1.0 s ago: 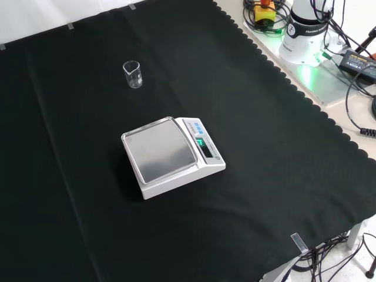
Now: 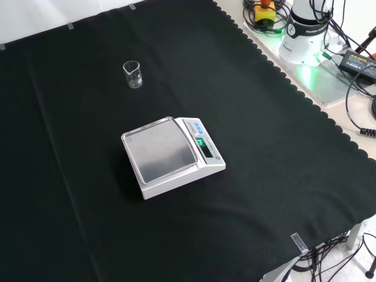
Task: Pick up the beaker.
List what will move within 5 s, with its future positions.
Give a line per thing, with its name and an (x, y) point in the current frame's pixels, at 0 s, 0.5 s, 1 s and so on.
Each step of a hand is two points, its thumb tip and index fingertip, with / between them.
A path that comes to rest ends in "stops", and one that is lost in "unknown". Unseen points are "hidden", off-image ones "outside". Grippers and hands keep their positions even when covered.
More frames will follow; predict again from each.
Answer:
five-fingered robot hand: outside outside outside (141, 32)/(91, 25) (139, 48)/(93, 43) (138, 63)/(95, 58) (139, 68)/(97, 63) (141, 73)/(102, 68) (146, 74)/(106, 72) (147, 73)/(112, 73) (147, 70)/(120, 71)

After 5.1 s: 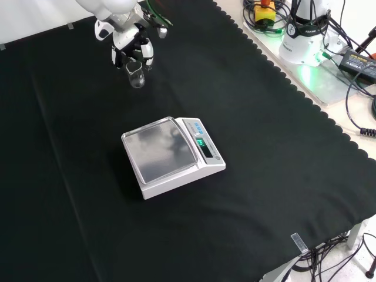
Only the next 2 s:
small clear glass beaker: (135, 74) (133, 74) (133, 65) (135, 50) (139, 44)
five-fingered robot hand: (147, 69)/(121, 70) (146, 70)/(119, 69) (147, 59)/(117, 59) (150, 44)/(117, 44) (156, 37)/(121, 38)

